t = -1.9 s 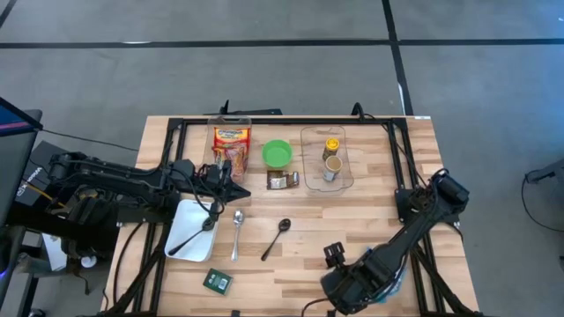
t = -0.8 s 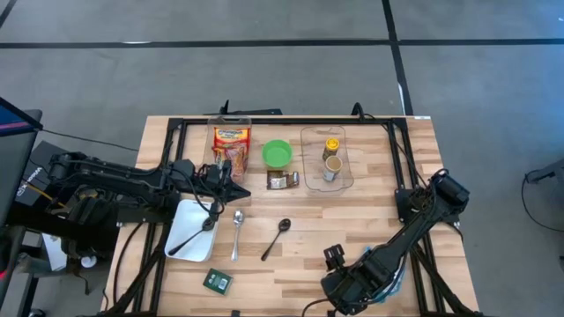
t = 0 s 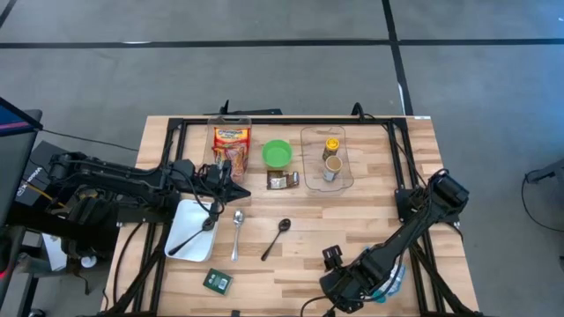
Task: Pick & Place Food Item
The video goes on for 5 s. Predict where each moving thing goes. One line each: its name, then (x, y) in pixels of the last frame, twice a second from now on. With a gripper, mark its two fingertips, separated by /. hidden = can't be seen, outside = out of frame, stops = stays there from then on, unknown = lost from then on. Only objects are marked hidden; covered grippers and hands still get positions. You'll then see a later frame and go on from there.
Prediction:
robot's right gripper: (333, 291)/(326, 273) (333, 292)/(326, 274) (332, 293)/(325, 275) (332, 294)/(325, 276) (331, 291)/(326, 279) (331, 291)/(326, 279) (331, 291)/(326, 279) (331, 293)/(326, 280) (326, 285)/(322, 272) (316, 252)/(313, 239) (306, 204)/(306, 191)

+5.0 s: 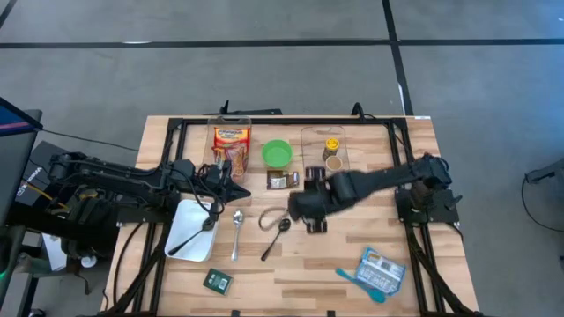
robot's right gripper: (306, 204)/(306, 191) (310, 172)/(311, 160) (308, 154)/(309, 143) (310, 150)/(312, 140) (311, 151)/(312, 142) (311, 155)/(312, 146) (311, 157)/(312, 147) stops

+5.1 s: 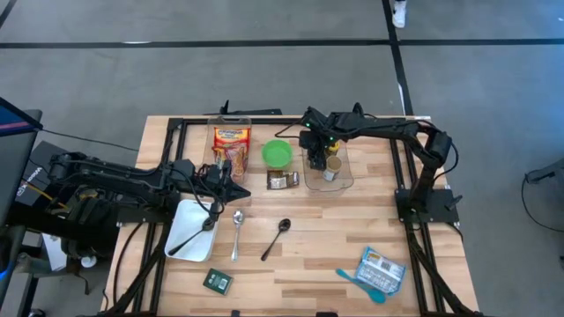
robot's right gripper: (309, 159)/(309, 147) (309, 160)/(309, 145) (310, 156)/(311, 140) (304, 161)/(305, 144) (299, 185)/(299, 167) (309, 208)/(308, 189) (328, 235)/(329, 215) (343, 256)/(347, 237) (357, 275)/(355, 255) (358, 283)/(353, 263) (366, 289)/(358, 270)

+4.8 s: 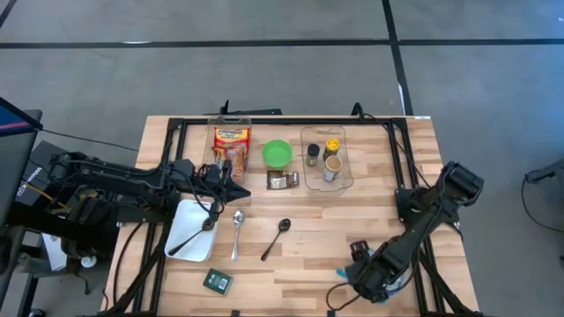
blue snack bag: (380, 271) (380, 272) (380, 273) (380, 273) (379, 273) (378, 273) (377, 272) (376, 271) (371, 267) (361, 259) (333, 235)
robot's right gripper: (363, 286)/(356, 267) (367, 290)/(359, 271) (366, 289)/(360, 272) (365, 286)/(360, 274) (363, 285)/(360, 278) (362, 284)/(360, 280) (362, 283)/(361, 281) (362, 282)/(362, 281) (354, 276)/(354, 276) (338, 256)/(338, 256) (308, 228)/(308, 228)

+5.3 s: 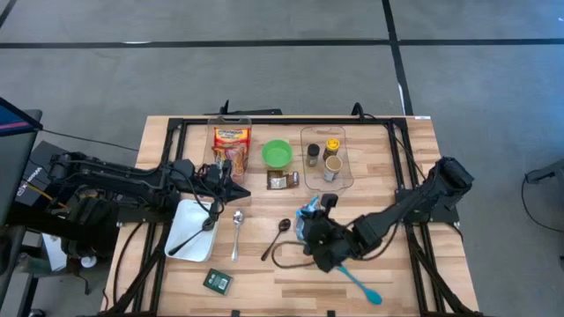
blue snack bag: (316, 221) (305, 197) (295, 190) (287, 198) (287, 218) (286, 223) (284, 228) (281, 233) (279, 238) stops
robot's left gripper: (251, 194)/(251, 194) (251, 194)/(251, 194) (251, 194)/(251, 194) (251, 194)/(251, 194) (251, 194)/(251, 194) (251, 194)/(251, 194) (251, 190)/(251, 190) (249, 198)/(249, 198) (254, 207)/(254, 207) (260, 209)/(260, 209) (260, 208)/(260, 208)
robot's right gripper: (299, 211)/(300, 210) (295, 180)/(296, 180) (280, 185)/(280, 184) (274, 187)/(274, 186) (275, 220)/(275, 219) (274, 225)/(274, 224) (269, 217)/(269, 217) (274, 242)/(273, 241) (269, 244)/(269, 243) stops

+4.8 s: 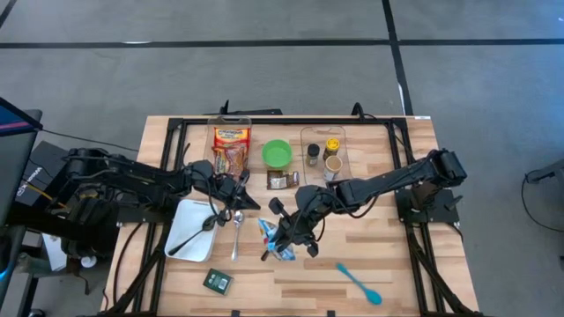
robot's left gripper: (260, 208)/(260, 208) (260, 208)/(260, 208) (260, 210)/(260, 211) (260, 215)/(254, 225) (262, 216)/(255, 229) (270, 217)/(263, 229) (272, 219)/(266, 229) (270, 223)/(268, 226) stops

